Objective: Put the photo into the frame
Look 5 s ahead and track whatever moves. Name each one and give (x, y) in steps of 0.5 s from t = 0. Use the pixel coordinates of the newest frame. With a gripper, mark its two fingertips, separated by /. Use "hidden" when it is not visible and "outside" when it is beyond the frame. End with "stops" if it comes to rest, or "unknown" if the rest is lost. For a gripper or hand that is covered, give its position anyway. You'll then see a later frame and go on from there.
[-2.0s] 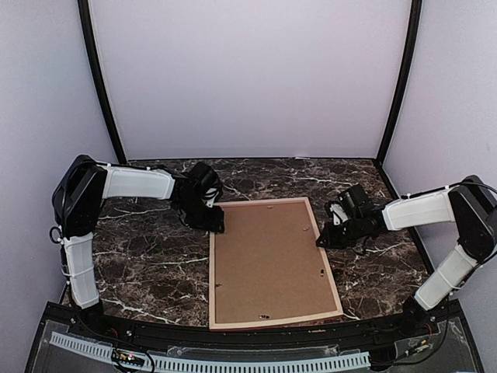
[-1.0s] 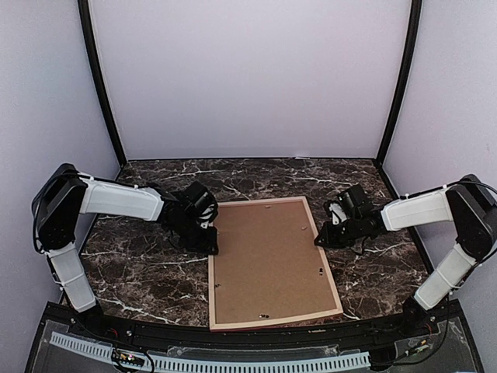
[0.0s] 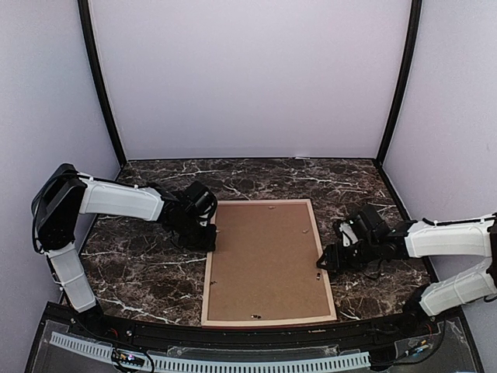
robot's right gripper: (318, 264)/(334, 266) (315, 271)/(331, 272) (312, 272)/(327, 272) (314, 274)/(326, 272) (316, 275)/(325, 273) (315, 281)/(323, 279) (311, 284)/(324, 281) (313, 286)/(326, 283) (311, 284)/(322, 282) stops

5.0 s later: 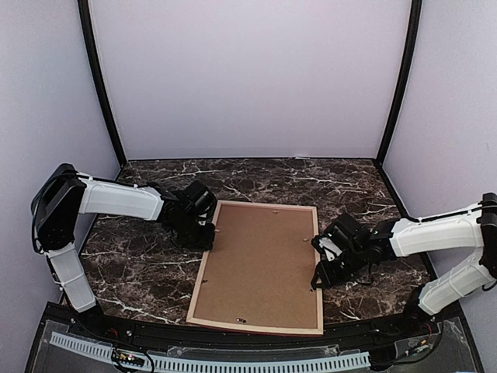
robot's right gripper: (313, 286)/(321, 283) (314, 280)/(330, 277) (314, 250)/(334, 249) (304, 231)/(324, 231) (304, 235)/(322, 234) (304, 238)/(321, 235) (308, 239)/(319, 236) (306, 242)/(320, 238) (308, 244)/(319, 241) stops

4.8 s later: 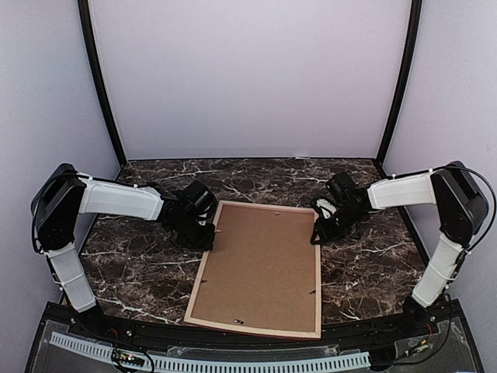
wooden picture frame: (260, 267) (260, 267) (261, 267) (259, 267) (253, 261) (246, 256) (253, 255) (256, 252) (259, 249) (261, 249) (270, 259)
robot's left gripper: (207, 248)/(212, 248) (207, 248)/(212, 248) (207, 247)/(213, 248) (202, 240)/(218, 241) (194, 217)/(218, 220) (198, 199)/(219, 205) (193, 203)/(208, 208) (201, 208)/(211, 212) (205, 207)/(210, 208) (190, 226)/(195, 226) (192, 266)/(204, 266)
robot's right gripper: (312, 242)/(319, 241) (308, 241)/(323, 240) (309, 257)/(326, 256) (314, 260)/(320, 259) (301, 241)/(306, 239) (280, 224)/(289, 218) (293, 223)/(306, 217) (301, 225)/(316, 222) (312, 231)/(328, 229) (322, 235)/(342, 237) (326, 244)/(344, 246)

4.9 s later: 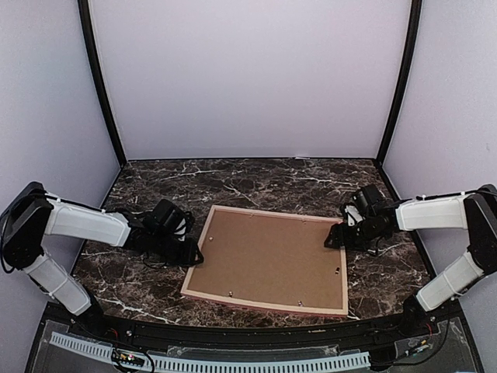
wooden picture frame: (271, 259) (265, 260) (261, 260) stops
robot's left gripper: (193, 261)/(203, 260) (180, 259)/(202, 260) (184, 240)/(204, 242) (187, 245)/(199, 246) (187, 246)/(197, 247) (186, 249)/(200, 250) (186, 249)/(196, 249) (186, 249)/(194, 248) (186, 250)/(194, 250) (186, 249)/(192, 249) (184, 247)/(196, 247)
robot's right gripper: (325, 244)/(344, 247) (327, 240)/(335, 240) (324, 237)/(331, 238) (322, 235)/(328, 235) stops

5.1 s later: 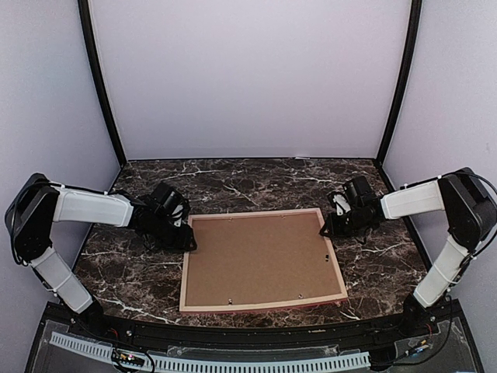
robot's right gripper: (321, 233)/(327, 234) (321, 233)/(327, 234) (321, 233)/(326, 234) (321, 233)/(327, 233) (320, 233)/(327, 233) (322, 238)/(338, 238) (330, 251)/(347, 252) (325, 258)/(340, 259) (326, 258)/(339, 258) (327, 259)/(339, 258) (325, 260)/(334, 259)

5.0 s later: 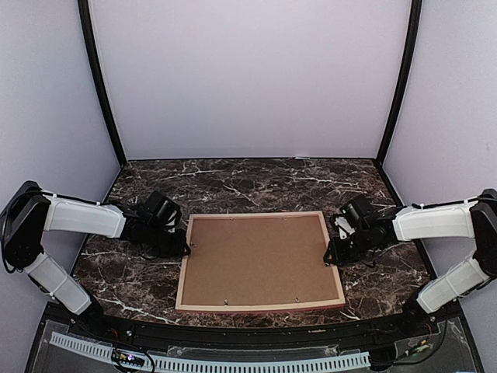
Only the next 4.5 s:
wooden picture frame: (258, 260) (257, 262) (256, 263) (255, 263) (255, 263) (255, 263) (252, 253) (251, 246) stops
robot's left gripper: (185, 253)/(190, 252) (184, 253)/(188, 252) (182, 253)/(187, 252) (181, 253)/(185, 252) (180, 253)/(185, 252) (180, 253)/(185, 252) (179, 241)/(184, 240) (174, 222)/(190, 220) (173, 223)/(188, 221) (177, 232)/(187, 230)
robot's right gripper: (325, 260)/(334, 259) (325, 263)/(334, 263) (325, 265)/(334, 265) (325, 266)/(336, 266) (326, 269)/(340, 270) (328, 275)/(336, 276) (320, 256)/(327, 256) (315, 239)/(329, 239) (315, 247)/(331, 247) (312, 249)/(326, 248)

